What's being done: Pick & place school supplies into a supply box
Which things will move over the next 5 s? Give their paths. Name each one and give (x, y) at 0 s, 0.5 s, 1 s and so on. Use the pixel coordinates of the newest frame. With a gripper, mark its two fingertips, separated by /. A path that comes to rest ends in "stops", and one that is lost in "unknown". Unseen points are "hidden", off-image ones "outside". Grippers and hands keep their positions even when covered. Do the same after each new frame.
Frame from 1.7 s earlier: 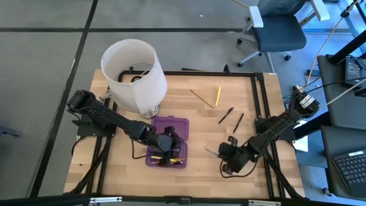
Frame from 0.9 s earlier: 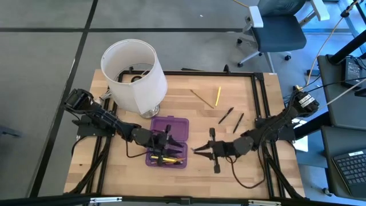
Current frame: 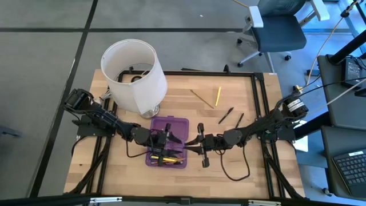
blue pen: (188, 147) (182, 148) (180, 148) (178, 151) (165, 151) stops
robot's left gripper: (184, 143)/(183, 152) (184, 144)/(183, 151) (183, 149)/(183, 151) (181, 152)/(180, 153) (165, 154)/(165, 155) (160, 151)/(160, 152) (160, 149)/(160, 150) (160, 148)/(160, 151) (164, 148)/(164, 151) stops
robot's right gripper: (183, 147)/(183, 146) (178, 150)/(178, 148) (178, 150)/(178, 149) (184, 154)/(183, 146) (191, 152)/(191, 144) (191, 152)/(191, 144) (194, 150)/(194, 143) (199, 148)/(201, 142) (216, 130)/(220, 125) (227, 124)/(231, 119) (231, 124)/(237, 122)

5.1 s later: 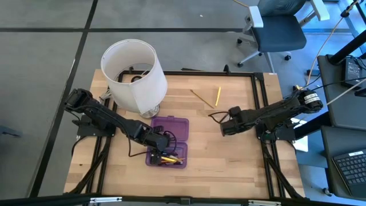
slim black pen: hidden hidden hidden hidden (233, 122) (231, 131) (228, 140) (227, 141) (225, 142) (222, 142) (210, 146)
robot's left gripper: (167, 148)/(166, 151) (166, 148)/(166, 151) (166, 148)/(166, 151) (167, 148)/(166, 151) (167, 148)/(166, 151) (167, 148)/(166, 151) (168, 147)/(168, 150) (172, 147)/(172, 150) (173, 146)/(173, 150) (181, 149)/(180, 152) (180, 149)/(179, 152)
robot's right gripper: (233, 124)/(239, 122) (232, 126)/(238, 126) (235, 126)/(240, 126) (235, 126)/(237, 126) (235, 130)/(236, 129) (234, 138)/(235, 137) (233, 147)/(234, 146) (231, 146)/(232, 145) (231, 146)/(231, 145) (227, 146)/(228, 145) (210, 149)/(211, 147)

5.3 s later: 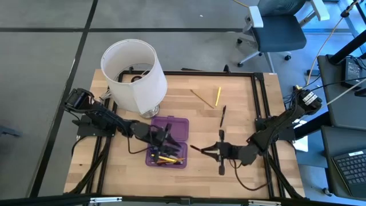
slim black pen: (200, 151) (194, 149) (190, 146) (187, 144) (186, 143) (182, 148) (176, 154) (172, 154) (168, 155) stops
robot's left gripper: (181, 147)/(180, 151) (181, 147)/(179, 152) (184, 136)/(182, 146) (183, 137)/(181, 146) (183, 140)/(182, 142) (182, 145)/(181, 146) (178, 155)/(178, 156) (167, 153)/(167, 154) (167, 151)/(167, 152) (168, 153)/(168, 154) (170, 153)/(169, 157)
robot's right gripper: (201, 153)/(201, 151) (195, 151)/(195, 149) (189, 148)/(189, 146) (185, 144)/(185, 143) (185, 144)/(185, 142) (186, 149)/(186, 143) (187, 149)/(188, 143) (188, 148)/(189, 142) (189, 148)/(189, 142) (189, 148)/(190, 142) (198, 141)/(200, 136)

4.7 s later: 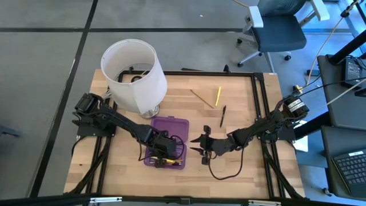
black pen with grip: (223, 117) (223, 117) (223, 117) (223, 117) (223, 117) hidden hidden hidden hidden (192, 137) (188, 142)
wooden pencil: (202, 99) (202, 99) (202, 99) (202, 99) (202, 99) (202, 99) (201, 100) (199, 101) (197, 103) (194, 105) (190, 108)
robot's left gripper: (169, 153)/(169, 156) (170, 153)/(169, 157) (169, 156)/(168, 161) (166, 151)/(165, 155) (165, 152)/(164, 156) (165, 152)/(163, 156) (165, 152)/(164, 156) (165, 152)/(164, 156) (165, 152)/(164, 156) (173, 145)/(172, 150) (181, 143)/(179, 152)
robot's right gripper: (190, 148)/(190, 142) (200, 142)/(201, 137) (211, 125)/(214, 122) (220, 117)/(225, 116) (221, 118)/(225, 117) (220, 121)/(225, 119) (222, 122)/(222, 121) (221, 122)/(222, 122) (214, 128)/(215, 127) (191, 143)/(191, 141) (188, 147)/(188, 145)

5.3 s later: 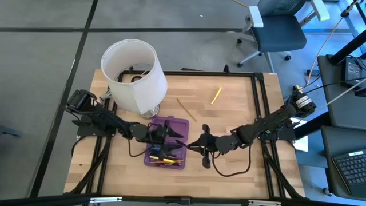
black pen with grip: (186, 145) (186, 145) (184, 144) (184, 146) (180, 149) (173, 150) (166, 151) (165, 152) stops
wooden pencil: (187, 110) (183, 113) stops
robot's left gripper: (184, 137)/(183, 146) (183, 138)/(181, 148) (182, 141)/(181, 145) (182, 144)/(182, 146) (182, 147)/(181, 149) (180, 149)/(180, 150) (168, 148)/(168, 149) (161, 146)/(162, 147) (160, 147)/(161, 149) (160, 152)/(160, 154) (158, 157)/(157, 161)
robot's right gripper: (188, 148)/(188, 146) (188, 148)/(188, 146) (185, 145)/(185, 144) (187, 152)/(187, 150) (191, 157)/(190, 154) (195, 156)/(195, 151) (200, 155)/(200, 150) stops

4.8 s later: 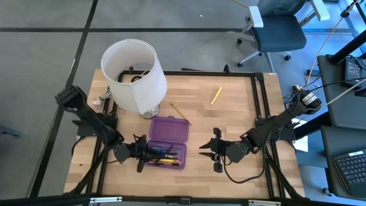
wooden pencil: (181, 114) (181, 114) (181, 114) (181, 114) (181, 114) (181, 114) (182, 114) (187, 118) (196, 128) (204, 139) (213, 149)
robot's right gripper: (200, 154)/(200, 149) (200, 144)/(200, 140) (195, 123)/(196, 120) (186, 111)/(187, 108) (179, 112)/(180, 109) (179, 115)/(180, 112) (183, 116)/(183, 114) (192, 121)/(192, 120) (198, 132)/(198, 131) (206, 140)/(206, 139) (213, 148)/(213, 148)

